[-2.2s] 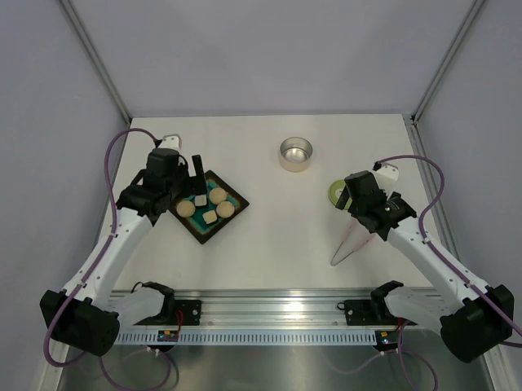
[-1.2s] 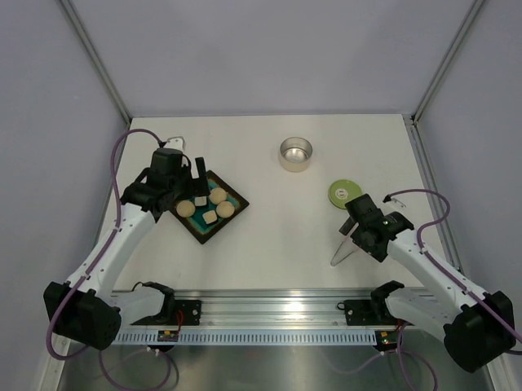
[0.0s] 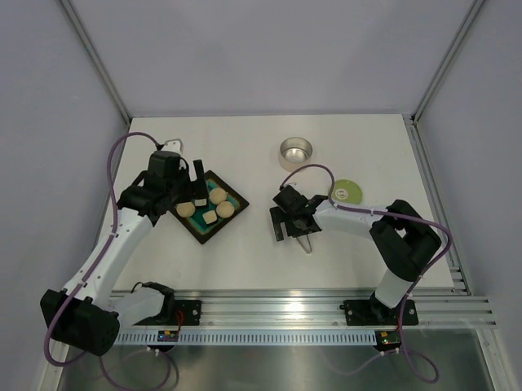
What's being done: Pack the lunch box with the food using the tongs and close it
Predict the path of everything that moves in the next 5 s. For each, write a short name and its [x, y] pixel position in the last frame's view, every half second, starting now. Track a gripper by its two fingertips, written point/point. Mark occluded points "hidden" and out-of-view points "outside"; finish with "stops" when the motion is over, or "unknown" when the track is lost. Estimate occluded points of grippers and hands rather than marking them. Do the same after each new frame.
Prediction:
pink-tipped metal tongs: [299, 226] [294, 228] [294, 228] [293, 228] [291, 230] [284, 223] [280, 218] [284, 221] stops
robot's right gripper: [282, 236]/[306, 230] [281, 235]/[305, 226] [286, 237]/[310, 230] [284, 237]/[305, 231] [286, 235]/[297, 231] [288, 232]/[290, 231] [276, 215]/[279, 214] [289, 227]/[293, 226] [283, 228]/[293, 224] stops

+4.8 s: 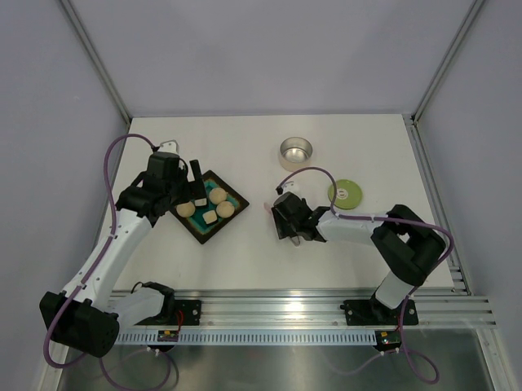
pink-tipped metal tongs: [284, 221] [283, 222] [282, 224] [279, 224] [268, 220] [258, 216] [254, 218] [249, 219] [244, 218] [241, 218] [243, 223]
robot's left gripper: [174, 195]/[204, 188] [175, 195]/[204, 188] [175, 195]/[204, 188] [170, 196]/[200, 189] [164, 198]/[194, 191] stops
robot's right gripper: [281, 230]/[297, 225] [279, 231]/[292, 227] [280, 229]/[283, 228] [279, 229]/[283, 228] [265, 223]/[268, 220] [260, 223]/[266, 219] [254, 224]/[261, 219] [251, 226]/[259, 220] [248, 228]/[258, 221] [242, 224]/[252, 216] [240, 223]/[251, 215]

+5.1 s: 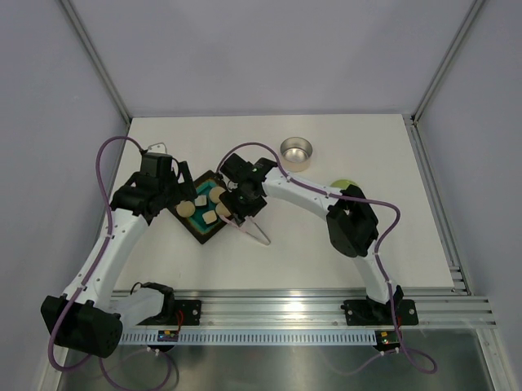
pink-tipped metal tongs: [244, 225] [244, 225] [245, 225] [247, 224] [251, 223] [251, 219] [247, 214] [264, 193] [284, 172] [293, 169] [303, 167]
round beige bun: [224, 209] [224, 209] [224, 209] [227, 207] [230, 206] [230, 202] [227, 195] [246, 172] [269, 149] [281, 150] [293, 151]
robot's right gripper: [239, 225]/[252, 216] [250, 239]/[267, 225] [246, 238]/[261, 225] [250, 232]/[257, 226] [256, 232]/[261, 227] [253, 226]/[258, 222] [250, 222]/[254, 218] [250, 217]/[255, 213] [285, 179]/[290, 177] [303, 165]/[309, 164] [304, 176]/[310, 174]

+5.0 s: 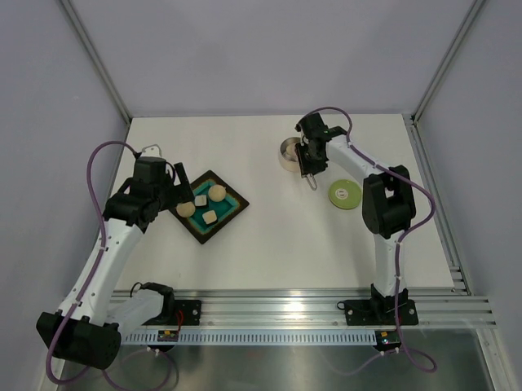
pink-tipped metal tongs: [303, 167] [292, 188] [283, 206] [281, 209] [281, 209] [281, 209] [281, 209] [281, 209] [281, 209] [276, 218] [270, 227]
round beige bun: [294, 152] [294, 160] [294, 161] [294, 161] [287, 164] [273, 168] [255, 171] stops
round steel lunch box: [295, 154] [295, 154] [295, 154] [295, 154] [288, 157] [274, 162] [258, 165] stops
robot's right gripper: [303, 176]/[310, 175] [300, 176]/[310, 174] [299, 169]/[315, 166] [306, 140]/[322, 143] [294, 136]/[307, 144] [278, 153]/[289, 161] [263, 155]/[275, 162] [272, 149]/[288, 154] [285, 182]/[304, 182] [272, 208]/[290, 208] [264, 231]/[283, 228]

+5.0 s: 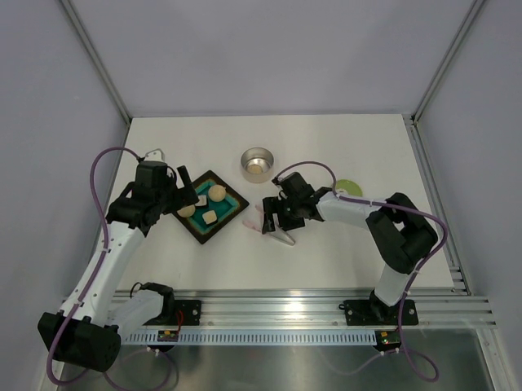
pink-tipped metal tongs: [269, 228] [266, 231] [265, 233] [270, 235] [275, 235] [271, 231] [267, 228] [268, 229] [272, 230] [269, 229] [254, 221]
robot's right gripper: [264, 232]/[283, 229] [258, 251]/[278, 240] [261, 241]/[276, 234] [275, 242]/[278, 240] [277, 238]/[280, 236] [267, 237]/[276, 233] [263, 236]/[280, 229] [264, 241]/[282, 233] [271, 239]/[275, 237] [273, 236]/[275, 234] [258, 223]/[260, 221]

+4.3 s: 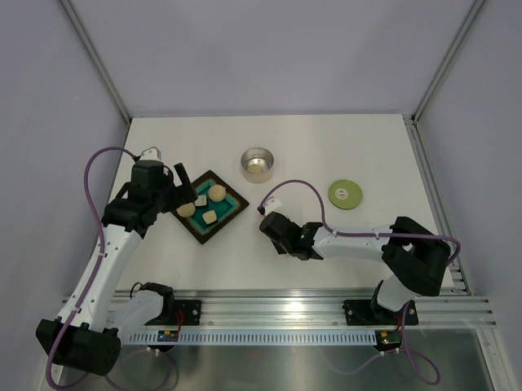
pink-tipped metal tongs: [274, 231] [259, 223] [246, 219] [237, 222] [230, 224] [223, 227] [225, 231] [228, 234] [228, 234] [229, 233] [232, 230]
robot's left gripper: [167, 202]/[195, 191] [166, 203]/[194, 192] [166, 203]/[194, 193] [162, 198]/[190, 186] [156, 200]/[183, 185] stops
robot's right gripper: [279, 240]/[281, 239] [265, 224]/[267, 223] [250, 226]/[253, 223] [243, 231]/[249, 226] [236, 230]/[245, 224] [227, 233]/[237, 226] [227, 232]/[237, 224] [238, 249]/[255, 235] [231, 246]/[246, 233] [234, 245]/[240, 240] [237, 238]/[241, 235]

